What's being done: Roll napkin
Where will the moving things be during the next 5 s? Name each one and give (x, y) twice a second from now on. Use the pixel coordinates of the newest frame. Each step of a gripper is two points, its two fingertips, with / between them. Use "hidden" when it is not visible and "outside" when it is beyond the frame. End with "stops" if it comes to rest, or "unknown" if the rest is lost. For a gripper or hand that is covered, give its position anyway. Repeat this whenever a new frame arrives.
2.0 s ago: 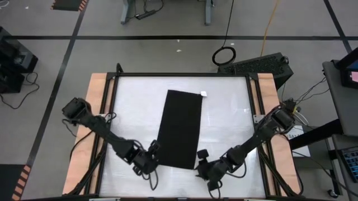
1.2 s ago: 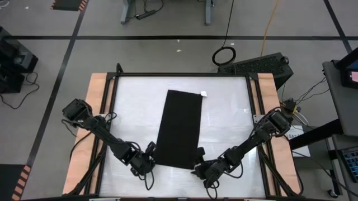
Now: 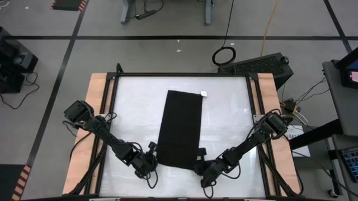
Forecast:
black cloth napkin: (180, 130) (182, 134) (182, 131) (182, 135) (182, 137) (181, 138) (181, 138) (181, 138) (183, 141) (185, 145) (185, 146)
robot's left gripper: (158, 161)/(158, 161) (158, 165)/(158, 165) (158, 164)/(158, 165) (160, 170)/(160, 170) (158, 172)/(158, 172) (162, 172)/(162, 172) (163, 172)/(163, 172) (160, 172)/(160, 172) (157, 171)/(157, 171) (157, 178)/(157, 178) (156, 174)/(156, 174)
robot's right gripper: (191, 168)/(191, 167) (194, 173)/(194, 173) (195, 168)/(195, 168) (198, 173)/(198, 173) (199, 178)/(197, 171) (200, 181)/(198, 175) (198, 179)/(197, 173) (198, 178)/(197, 173) (199, 180)/(199, 180) (198, 186)/(198, 186) (196, 186)/(196, 186)

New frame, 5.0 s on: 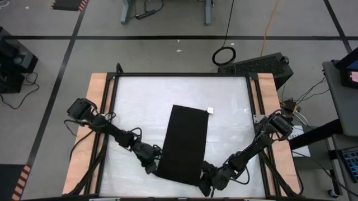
robot's left gripper: (156, 174)/(156, 174) (157, 171)/(157, 171) (159, 167)/(159, 167) (157, 164)/(158, 168) (160, 167)/(158, 173) (162, 170)/(158, 177) (165, 173)/(162, 179) (163, 174)/(163, 174) stops
robot's right gripper: (196, 186)/(196, 186) (196, 180)/(196, 180) (200, 180)/(200, 180) (201, 181)/(202, 180) (200, 182)/(202, 180) (199, 183)/(201, 180) (199, 183)/(201, 181) (200, 185)/(202, 182) (205, 194)/(205, 189) (202, 189)/(201, 180) (202, 188)/(201, 180)

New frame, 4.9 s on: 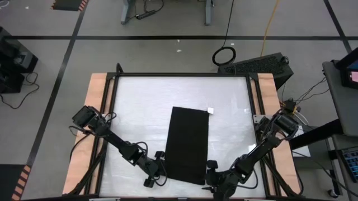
robot's left gripper: (165, 175)/(165, 175) (165, 175)/(165, 175) (162, 179)/(162, 179) (162, 180)/(162, 180) (164, 174)/(164, 174) (164, 171)/(164, 171) (165, 169)/(166, 169) (165, 166)/(166, 167) (166, 166)/(165, 171) (163, 172)/(159, 177) (165, 172)/(161, 177)
robot's right gripper: (202, 188)/(201, 181) (202, 185)/(201, 178) (202, 185)/(202, 184) (200, 190)/(200, 190) (200, 189)/(200, 188) (200, 183)/(200, 183) (202, 181)/(202, 181) (202, 179)/(202, 179) (202, 177)/(202, 177) stops

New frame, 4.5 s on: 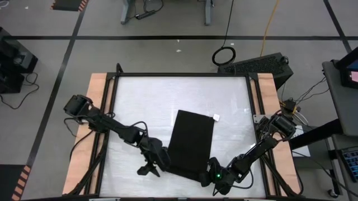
black cloth napkin: (191, 147) (191, 147) (191, 147) (191, 147) (191, 146) (190, 146) (190, 148) (190, 150) (191, 154) (191, 158) (191, 159)
robot's left gripper: (163, 172)/(159, 177) (165, 172)/(161, 177) (167, 166)/(163, 171) (168, 162)/(165, 167) (166, 165)/(165, 165) (164, 167)/(164, 168) (164, 167)/(164, 167) (163, 168)/(163, 168) (162, 169)/(162, 169) (168, 164)/(168, 164) (166, 163)/(165, 165)
robot's right gripper: (202, 177)/(202, 177) (202, 176)/(202, 176) (201, 176)/(202, 176) (200, 178)/(201, 177) (206, 185)/(209, 181) (198, 190)/(198, 183) (196, 187)/(196, 177) (199, 182)/(200, 179) (195, 196)/(195, 196) stops

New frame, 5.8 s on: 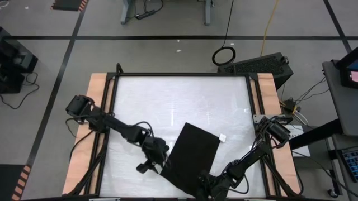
black cloth napkin: (191, 160) (191, 160) (193, 160) (193, 159) (193, 159) (192, 155) (189, 141) (188, 130) stops
robot's left gripper: (163, 168)/(159, 173) (167, 171)/(161, 177) (168, 169)/(164, 175) (164, 171)/(164, 172) (163, 171)/(163, 171) (165, 170)/(165, 170) (170, 158)/(170, 158) (169, 151)/(169, 151) (169, 151)/(169, 151) (169, 152)/(169, 152) (168, 153)/(168, 153)
robot's right gripper: (196, 196)/(196, 196) (196, 196)/(196, 196) (195, 196)/(196, 196) (200, 199)/(202, 194) (206, 170)/(209, 166) (200, 154)/(203, 150) (198, 133)/(200, 131) (196, 118)/(198, 116) (199, 138)/(199, 131) (201, 166)/(200, 158) (202, 164)/(201, 156)

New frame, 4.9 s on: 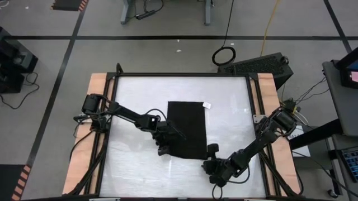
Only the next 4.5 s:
black cloth napkin: (187, 130) (183, 132) (182, 132) (180, 132) (184, 137) (185, 142) stops
robot's left gripper: (168, 152)/(168, 152) (166, 156)/(166, 156) (166, 156)/(166, 156) (165, 158)/(165, 158) (163, 160)/(163, 161) (161, 162)/(161, 163) (164, 157)/(164, 157) (163, 155)/(163, 156) (163, 154)/(162, 159) (163, 149)/(160, 157)
robot's right gripper: (202, 165)/(201, 156) (201, 160)/(201, 155) (202, 159)/(201, 151) (201, 154)/(200, 150) (202, 165)/(202, 165) (199, 170)/(199, 170) (202, 167)/(202, 167) stops

